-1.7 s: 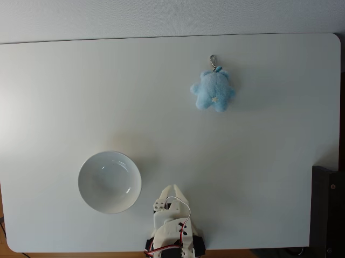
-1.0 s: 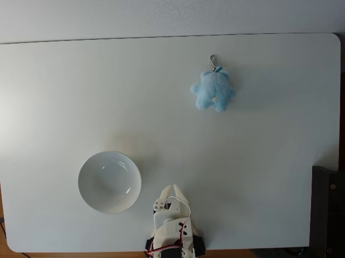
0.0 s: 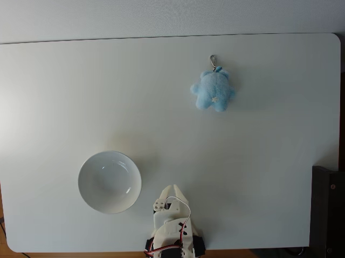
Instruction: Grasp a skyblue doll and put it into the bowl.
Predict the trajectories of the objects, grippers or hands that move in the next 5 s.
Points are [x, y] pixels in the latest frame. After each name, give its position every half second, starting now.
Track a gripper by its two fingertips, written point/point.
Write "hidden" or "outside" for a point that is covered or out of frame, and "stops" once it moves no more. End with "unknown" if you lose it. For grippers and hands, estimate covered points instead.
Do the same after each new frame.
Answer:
gripper: [167, 168]/[167, 168] [167, 168]/[167, 168] [167, 168]/[167, 168] [171, 171]/[171, 171] [182, 162]/[182, 162] [193, 114]/[193, 114] [223, 80]/[223, 80] [228, 70]/[228, 71] [230, 61]/[227, 68] [239, 66]/[220, 97] [245, 72]/[221, 108]

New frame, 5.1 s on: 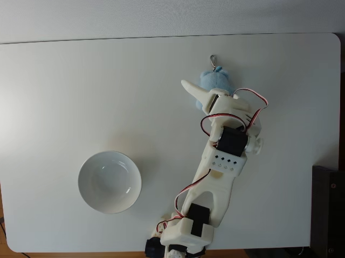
sky-blue plush doll: [213, 90] [213, 90] [216, 90] [218, 89] [217, 89] [216, 89] [216, 89] [216, 89] [214, 96] [207, 111] [201, 127]
gripper: [241, 70]/[219, 106] [241, 67]/[220, 100] [236, 71]/[217, 104] [235, 71]/[216, 104] [234, 71]/[216, 102] [234, 72]/[215, 103] [230, 70]/[219, 90] [229, 69]/[226, 74] [231, 66]/[228, 72] [236, 67]/[233, 73] [235, 74]/[230, 81]

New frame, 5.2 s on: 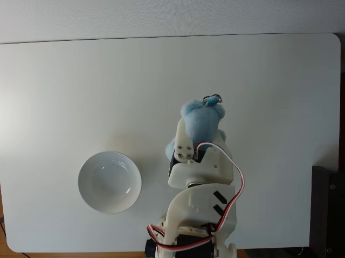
sky-blue plush doll: [198, 133] [158, 174] [102, 188] [74, 196] [77, 186] [75, 188] [82, 190] [87, 190] [90, 185] [93, 183] [103, 186]
gripper: [207, 88]/[204, 95] [146, 130]/[147, 134] [68, 154]/[77, 156] [32, 170]/[43, 172] [42, 162]/[51, 165] [39, 163]/[48, 166] [57, 168]/[65, 171] [59, 165]/[67, 168] [64, 160]/[87, 171] [66, 155]/[95, 171] [66, 158]/[108, 178]

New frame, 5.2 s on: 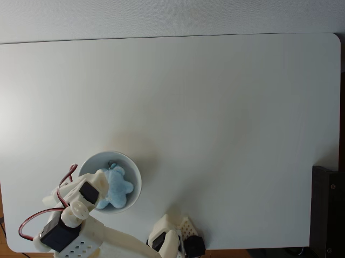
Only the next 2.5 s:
gripper: [65, 159]/[109, 178] [74, 152]/[116, 174] [118, 128]/[138, 158] [121, 154]/[122, 154] [157, 204]/[157, 204] [171, 182]/[171, 182]

